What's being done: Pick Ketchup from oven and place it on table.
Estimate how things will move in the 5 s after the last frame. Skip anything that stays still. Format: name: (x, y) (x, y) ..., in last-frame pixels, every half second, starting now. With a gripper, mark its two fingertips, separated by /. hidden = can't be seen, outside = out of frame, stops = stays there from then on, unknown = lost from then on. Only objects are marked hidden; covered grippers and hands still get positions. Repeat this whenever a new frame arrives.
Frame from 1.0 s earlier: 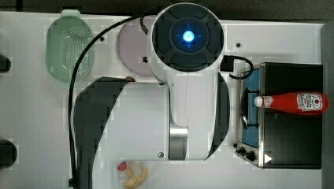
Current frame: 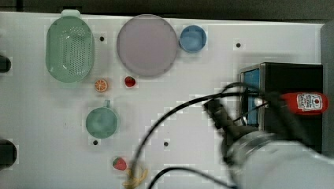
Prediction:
red ketchup bottle: (295, 103) (295, 103) (295, 103) (295, 103) (293, 105) (294, 106) (294, 103) (300, 103) (282, 92) hidden hidden
gripper: (236, 149)/(214, 112) (272, 139)/(263, 107) (307, 127)/(302, 95) (316, 124)/(316, 95) (305, 123)/(306, 96) (300, 120)/(302, 98) (301, 115)/(303, 96) (311, 118)/(310, 98) (307, 104)/(302, 77) (223, 82)/(210, 59) (160, 86)/(145, 70)

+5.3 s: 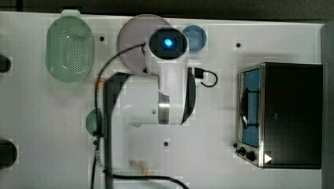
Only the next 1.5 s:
gripper: (170, 99)/(158, 85) (186, 109)/(176, 96) (185, 116)/(173, 99) (185, 110)/(171, 91)

